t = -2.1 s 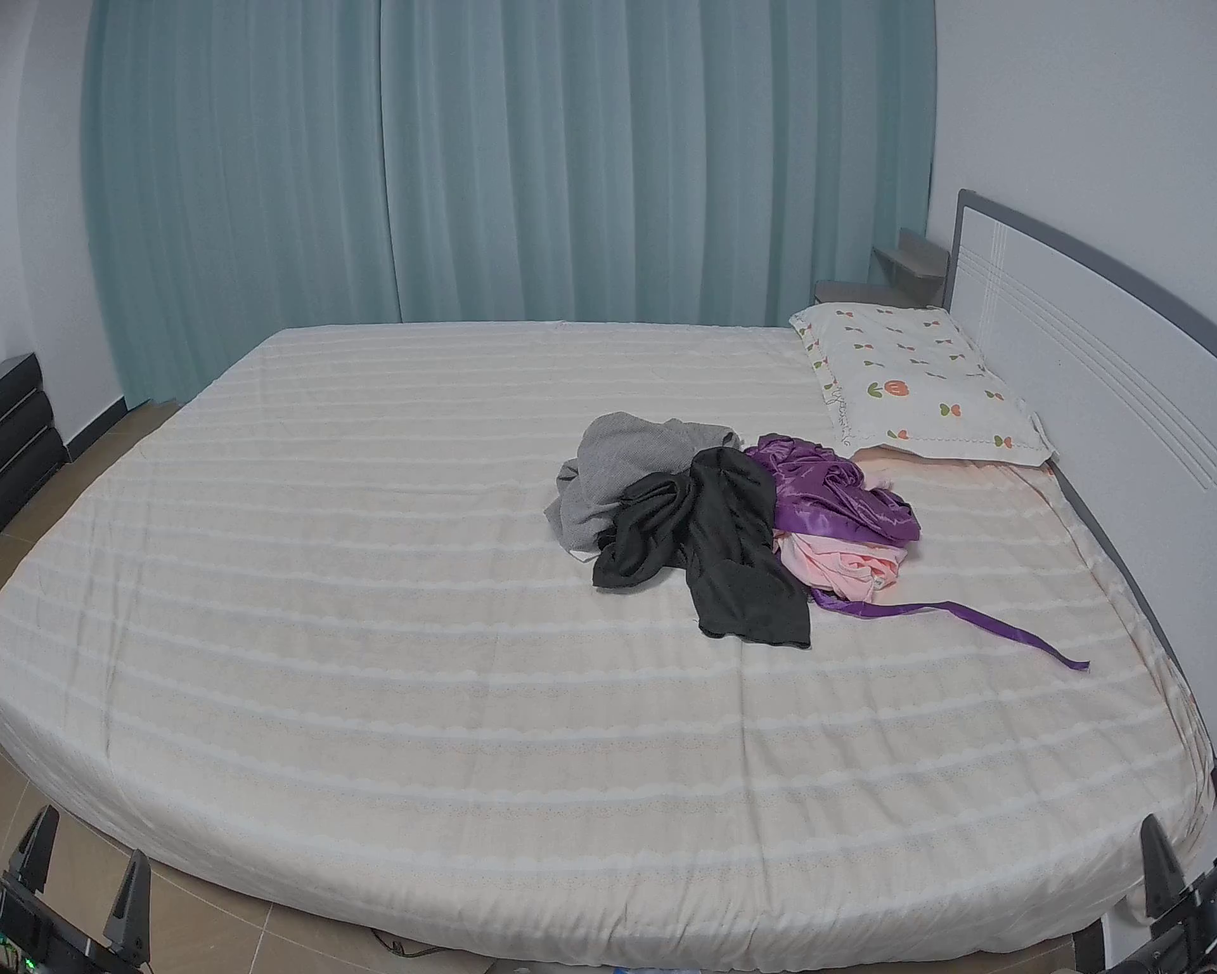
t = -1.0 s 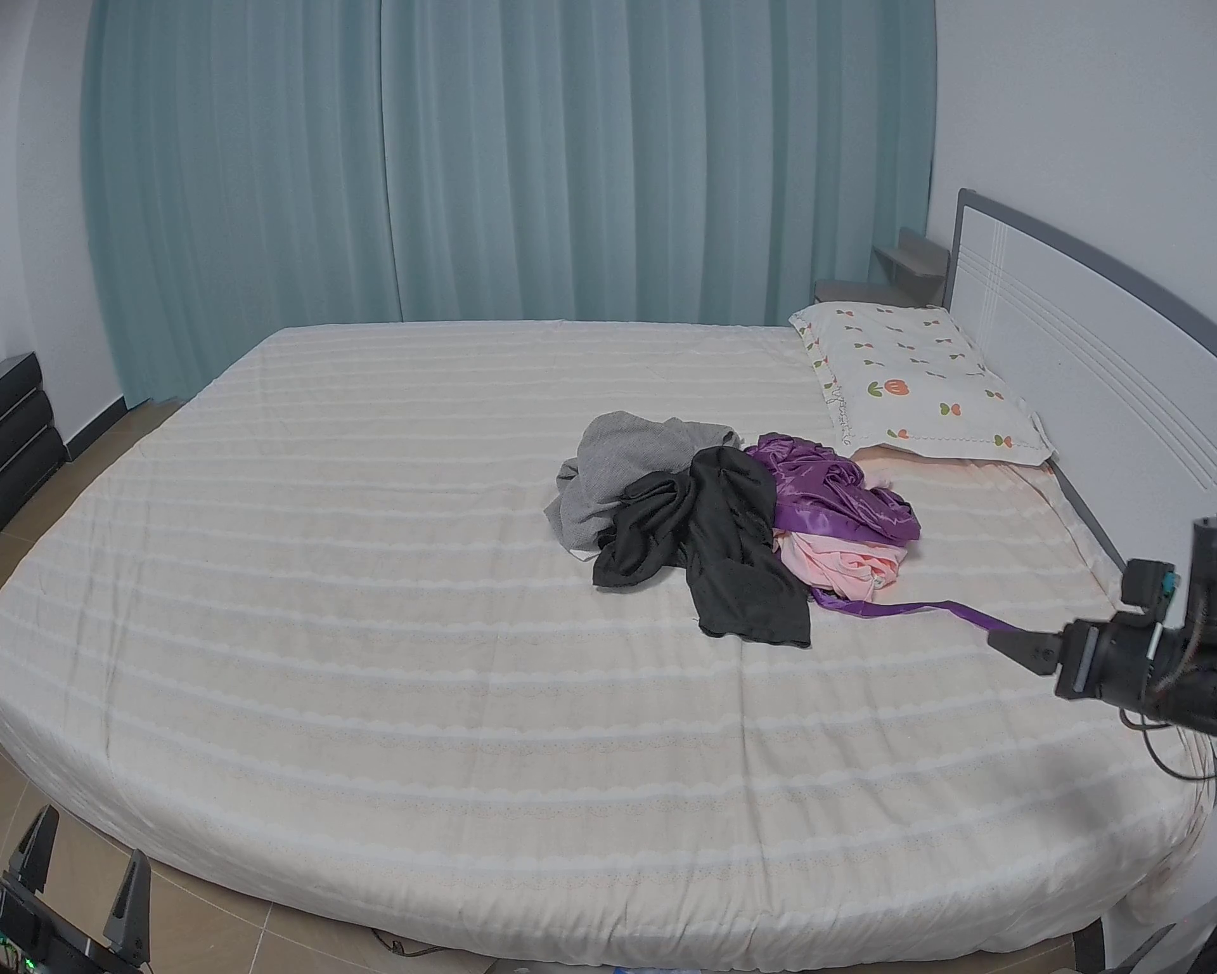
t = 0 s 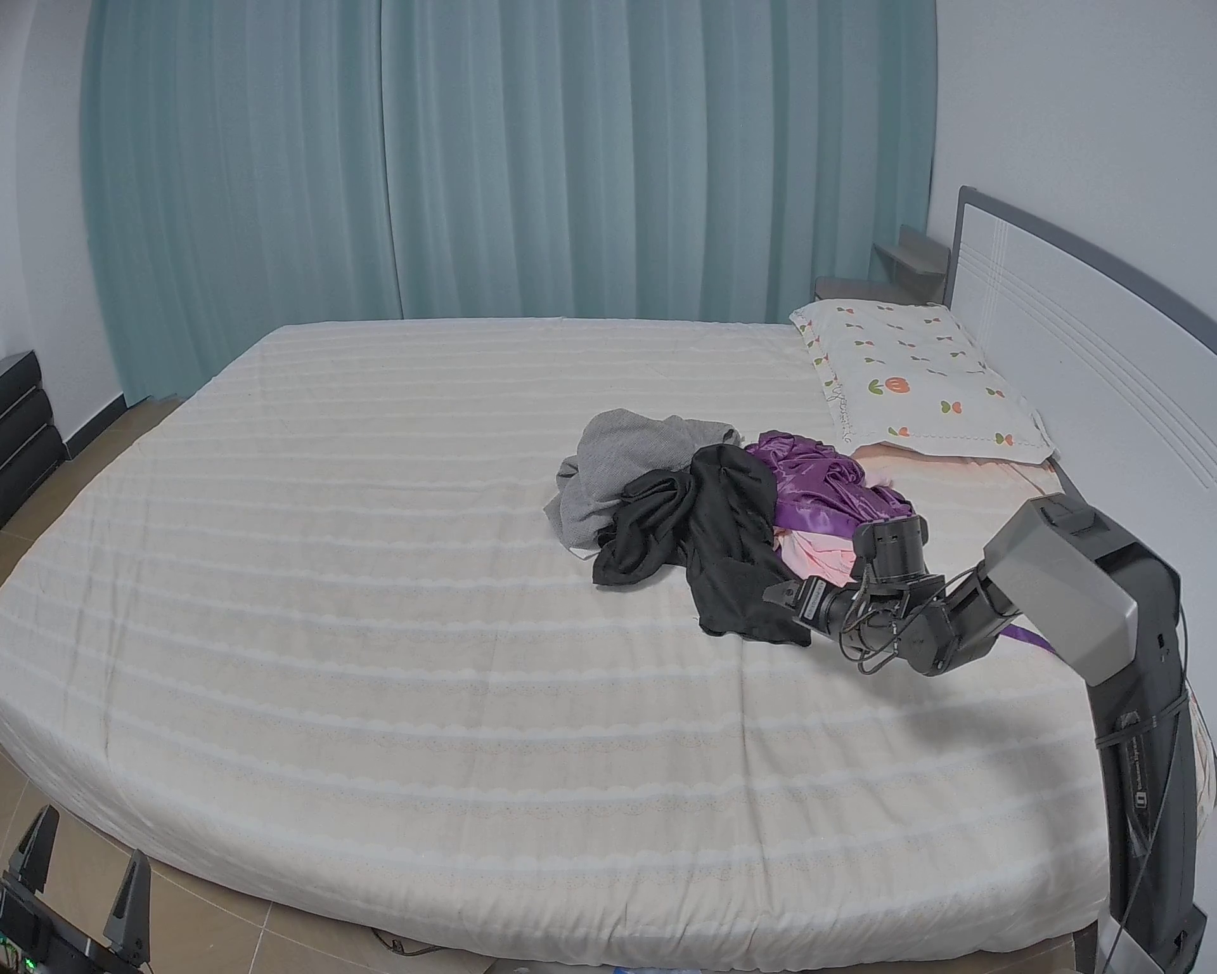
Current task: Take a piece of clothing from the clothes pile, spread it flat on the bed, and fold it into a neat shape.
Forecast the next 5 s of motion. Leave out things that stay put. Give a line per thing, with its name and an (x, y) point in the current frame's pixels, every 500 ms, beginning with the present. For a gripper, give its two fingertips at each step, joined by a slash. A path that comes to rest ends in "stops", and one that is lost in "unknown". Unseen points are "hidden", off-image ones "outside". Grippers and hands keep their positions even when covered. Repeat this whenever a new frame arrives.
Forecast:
black T-shirt: (707, 540) (707, 540) (707, 538) (705, 532) (701, 523) (707, 532) (723, 551) (754, 572) (783, 576) (795, 577) (799, 580)
robot's left gripper: (57, 811)/(141, 855) (57, 811)/(141, 855) (57, 811)/(141, 854) (57, 811)/(141, 854) (57, 811)/(141, 854) (57, 811)/(141, 854) (57, 811)/(142, 855) (58, 810)/(144, 857) (17, 745)/(86, 792) (143, 687)/(227, 724) (339, 682)/(435, 698)
robot's right gripper: (769, 596)/(828, 626) (750, 605)/(809, 632) (770, 613)/(774, 615) (781, 589)/(784, 592) (795, 539)/(798, 542) (809, 515)/(813, 518) (847, 530)/(850, 534) (878, 526)/(881, 531) (897, 476)/(900, 480) (901, 447)/(903, 452) (906, 449)/(909, 453)

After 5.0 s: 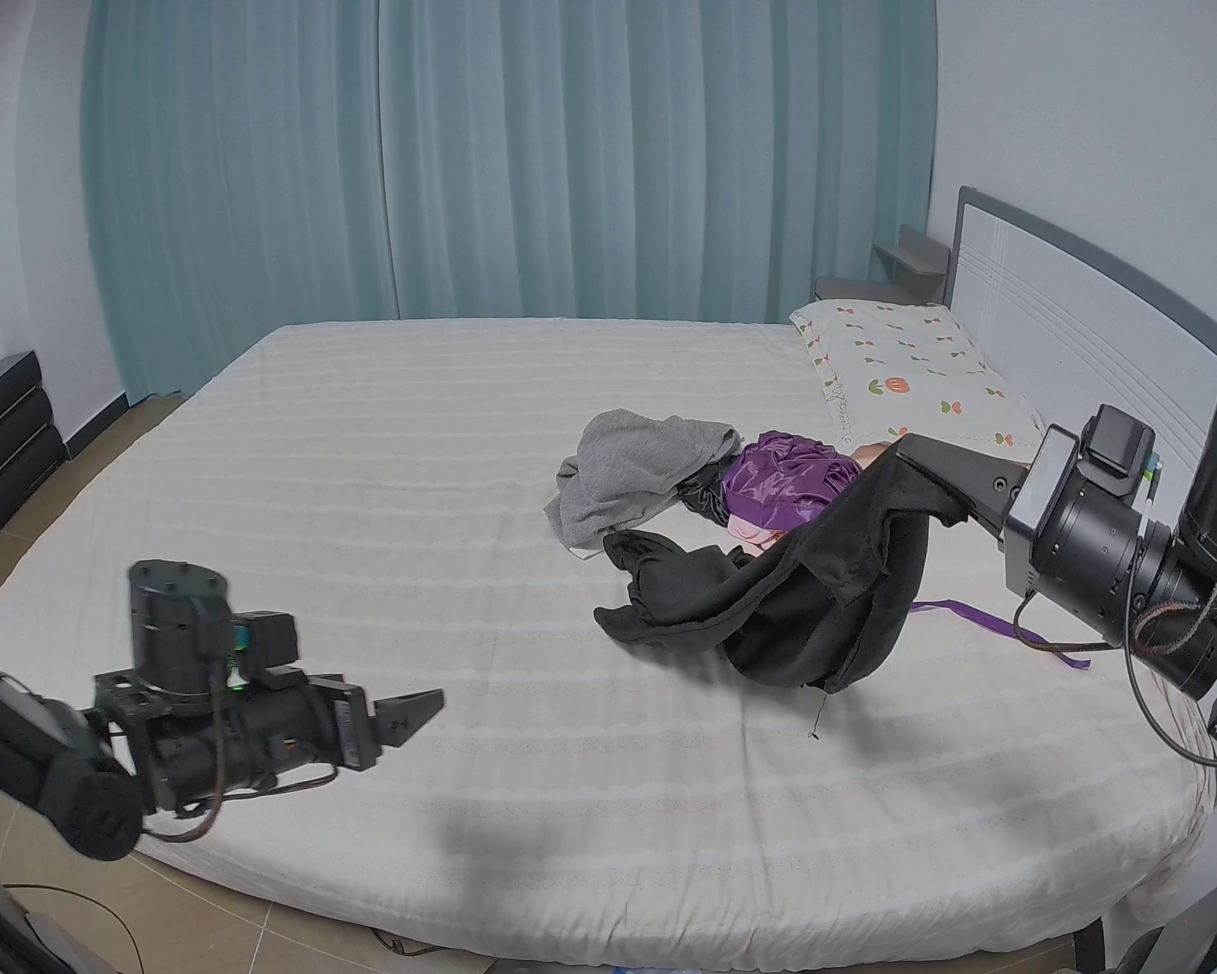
black T-shirt: (799, 580) (804, 585) (808, 586) (806, 589) (804, 592) (783, 602) (735, 623) (687, 644) (665, 653) (651, 658) (646, 658)
robot's left gripper: (339, 682)/(435, 698) (520, 692)/(616, 708) (579, 688)/(668, 703) (592, 686)/(673, 696) (629, 682)/(665, 685) (588, 680)/(592, 680) (482, 512)/(487, 509) (442, 513)/(446, 509) (452, 666)/(456, 663) (447, 689)/(451, 686) (444, 694)/(448, 690)
robot's right gripper: (906, 449)/(909, 453) (910, 442)/(912, 447) (918, 420)/(919, 425) (904, 404)/(906, 410) (894, 394)/(896, 400) (914, 403)/(916, 408) (900, 286)/(903, 291) (860, 471)/(864, 474) (847, 576)/(850, 580) (841, 597)/(845, 600) (844, 595)/(847, 598)

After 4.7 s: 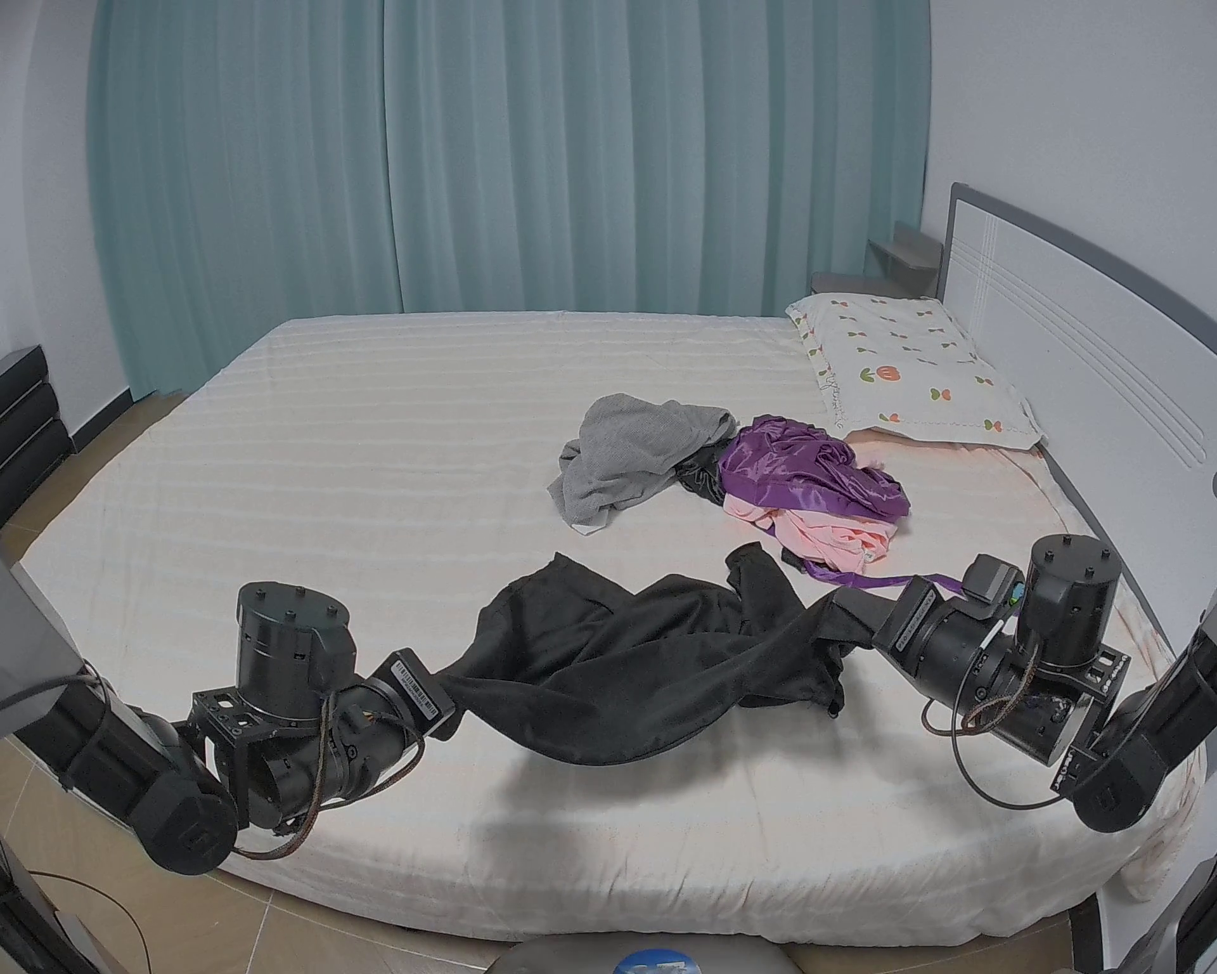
black T-shirt: (645, 660) (646, 656) (654, 652) (687, 662) (704, 672) (709, 678) (714, 685) (720, 692) (715, 687) (707, 664) (712, 602)
robot's left gripper: (444, 695)/(448, 691) (443, 694)/(447, 690) (440, 694)/(444, 690) (436, 684)/(440, 680) (438, 683)/(442, 679) (440, 687)/(444, 683) (442, 691)/(446, 687) (439, 686)/(443, 682) (433, 690)/(437, 686) (382, 667)/(386, 664) (309, 508)/(313, 502)
robot's right gripper: (841, 597)/(844, 601) (845, 592)/(848, 596) (849, 588)/(852, 591) (858, 571)/(861, 575) (862, 566)/(864, 570) (865, 555)/(868, 558) (865, 558)/(868, 562) (878, 576)/(881, 579) (899, 586)/(901, 590) (993, 530)/(995, 533) (1141, 303)/(1141, 309)

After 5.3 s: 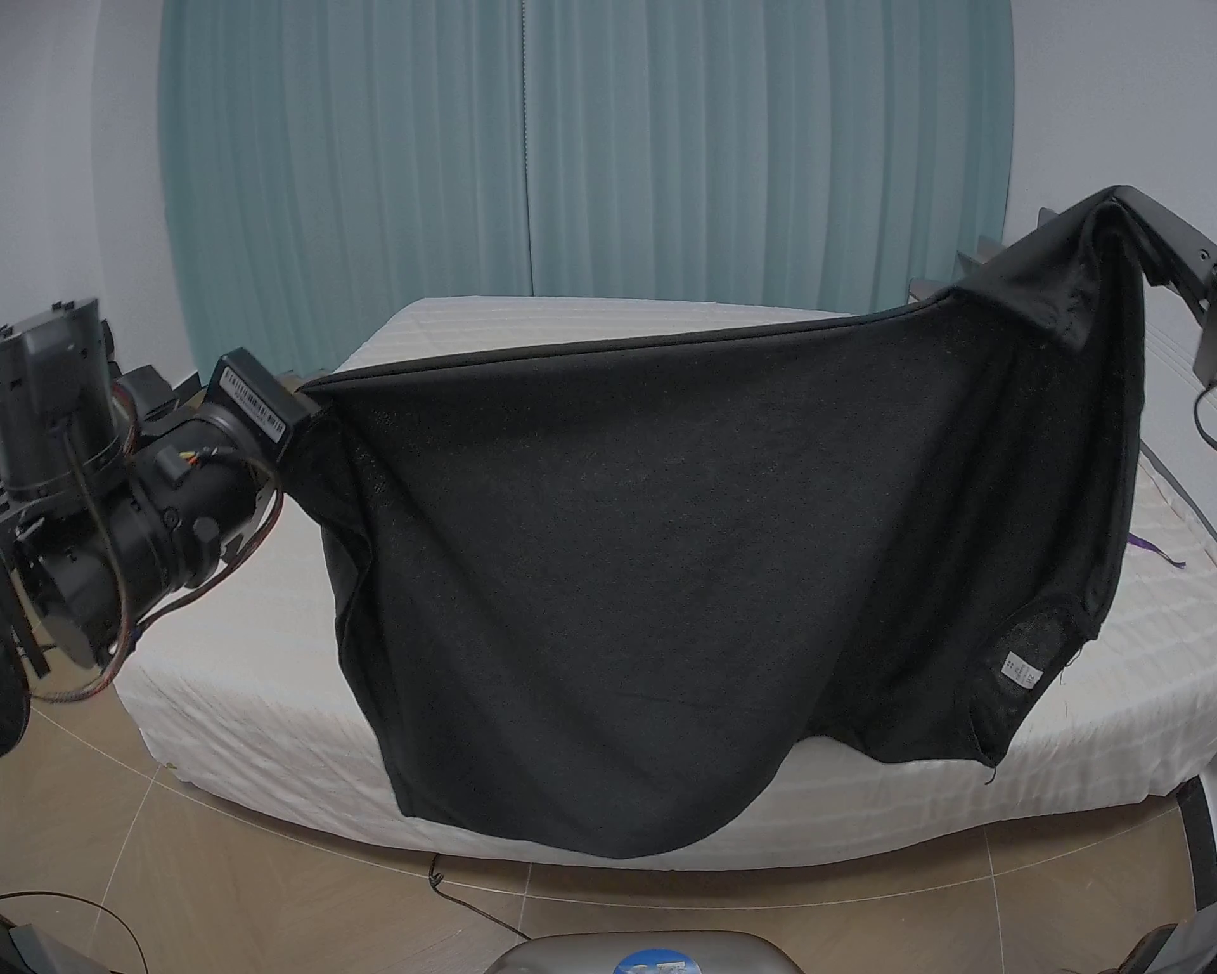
black T-shirt: (719, 538) (702, 591) (686, 645) (675, 692) (669, 711) (666, 725) (668, 725) (669, 725) (669, 725) (671, 748) (671, 751)
robot's left gripper: (318, 409)/(322, 403) (379, 399)/(383, 393) (433, 470)/(437, 465) (458, 524)/(461, 520) (454, 560)/(502, 509) (420, 609)/(476, 555) (402, 650)/(463, 592) (372, 677)/(424, 604) (382, 694)/(434, 622) (381, 704)/(432, 631) (382, 706)/(431, 633)
robot's right gripper: (1117, 196)/(1118, 202) (977, 207)/(979, 212) (891, 320)/(894, 323) (843, 415)/(846, 418) (794, 463)/(850, 494) (819, 511)/(874, 548) (841, 558)/(892, 603) (863, 592)/(908, 648) (859, 601)/(903, 658) (839, 610)/(885, 665) (810, 591)/(858, 643)

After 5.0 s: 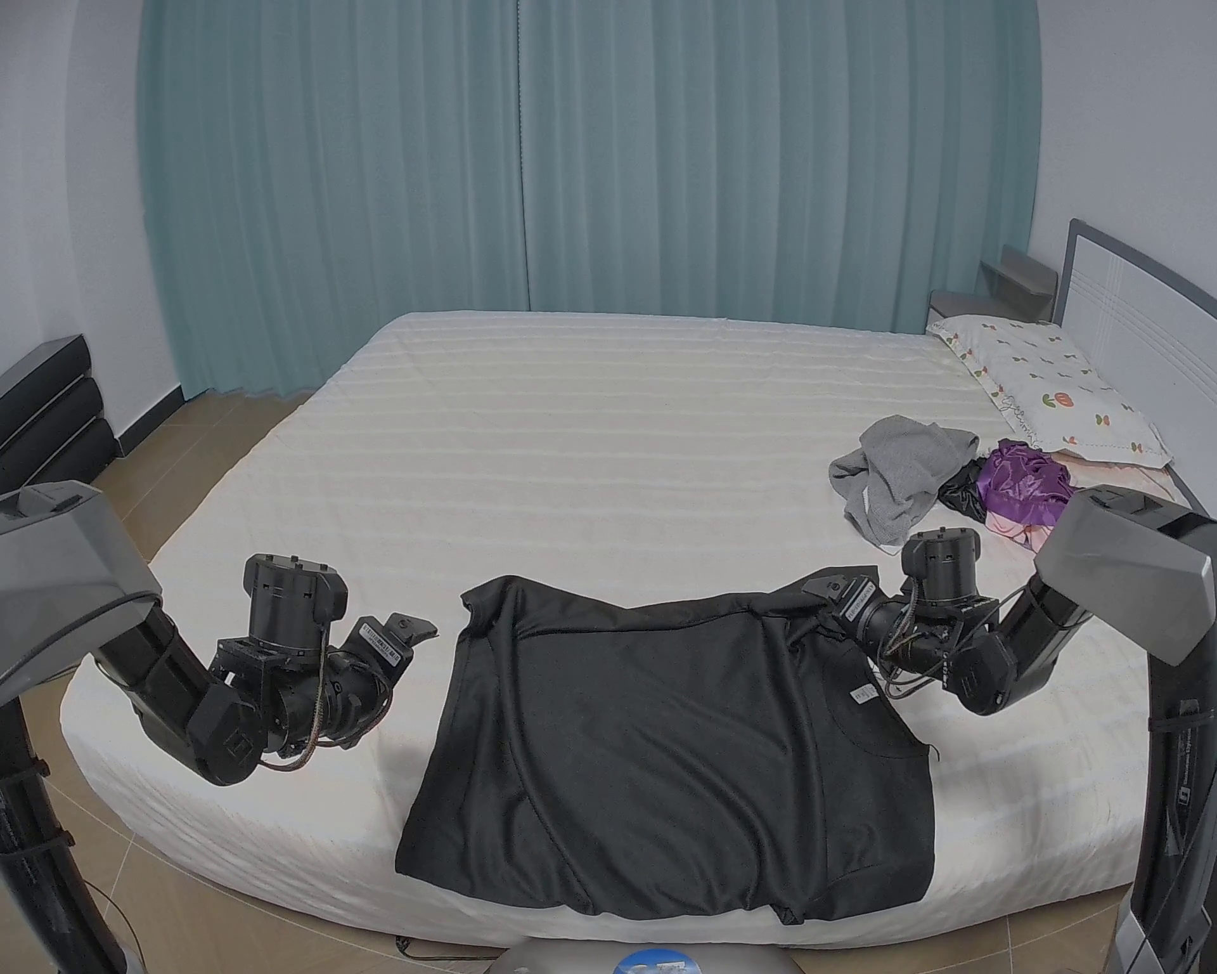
robot's left gripper: (382, 706)/(431, 633) (382, 711)/(431, 638) (381, 712)/(430, 639) (382, 713)/(430, 640) (382, 714)/(429, 641) (392, 636)/(438, 564) (431, 600)/(477, 539) (421, 635)/(466, 576) (426, 626)/(472, 566) (453, 627)/(502, 573) (477, 605)/(483, 598)
robot's right gripper: (810, 591)/(858, 643) (802, 589)/(852, 627) (823, 568)/(826, 570) (832, 495)/(838, 499) (811, 520)/(860, 556) (823, 568)/(873, 608) (833, 577)/(881, 620) stops

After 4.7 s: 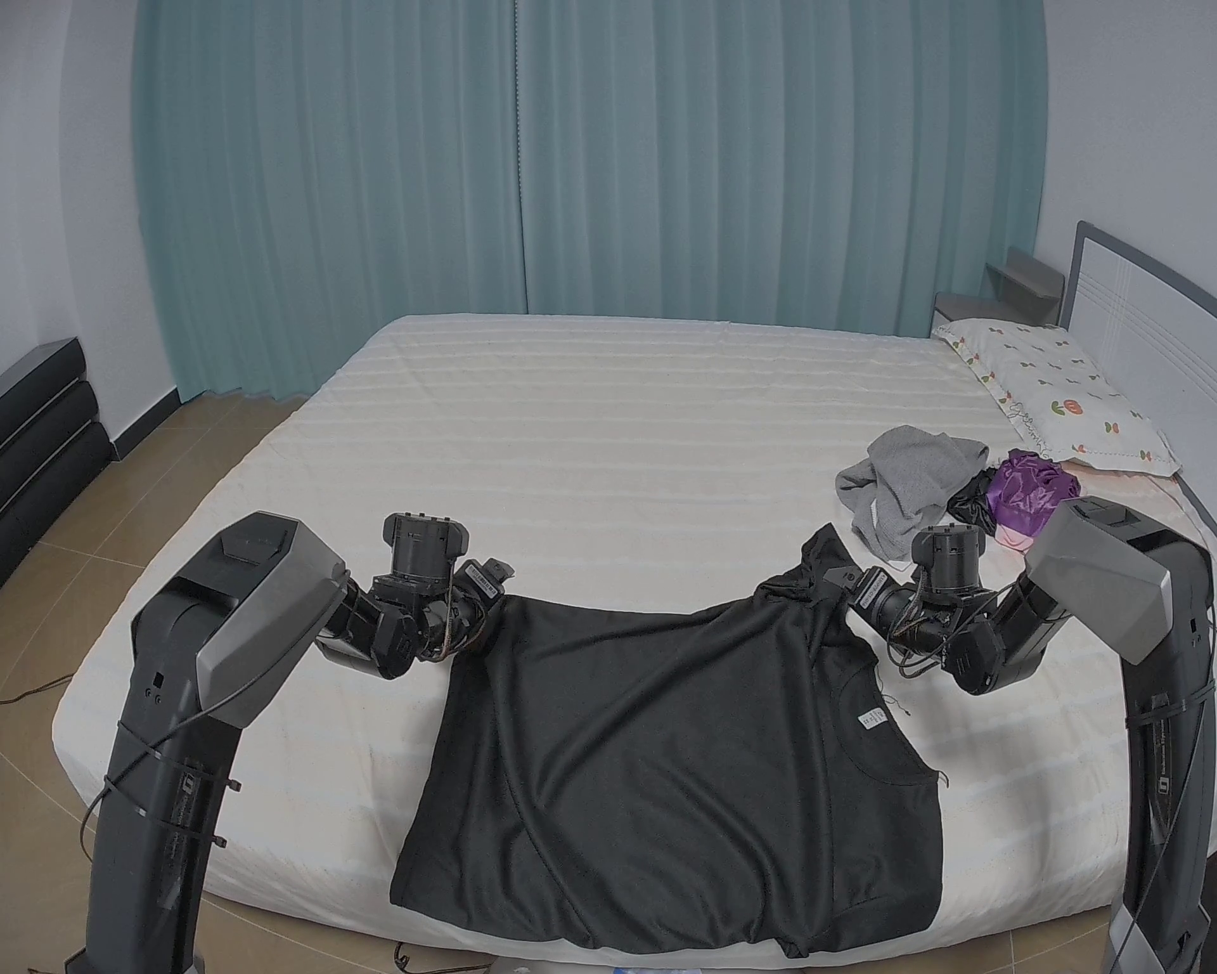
black T-shirt: (673, 765) (671, 759) (664, 756) (655, 752) (643, 748) (646, 745) (650, 722) (654, 700) (657, 705) (657, 716) (657, 719)
robot's left gripper: (459, 627)/(508, 574) (452, 578)/(454, 575) (431, 554)/(434, 551) (400, 543)/(403, 540) (376, 541)/(379, 538) (381, 548)/(383, 545) (382, 534)/(385, 531) (396, 513)/(399, 510) (404, 534)/(414, 523) (377, 568)/(423, 517) (378, 578)/(429, 524)
robot's right gripper: (830, 579)/(877, 624) (826, 580)/(875, 622) (818, 564)/(868, 601) (826, 560)/(872, 602) (801, 556)/(848, 596) (802, 574)/(814, 582) (862, 522)/(865, 524) (887, 475)/(889, 477) (862, 518)/(879, 531) (860, 536)/(904, 578) (875, 567)/(918, 615)

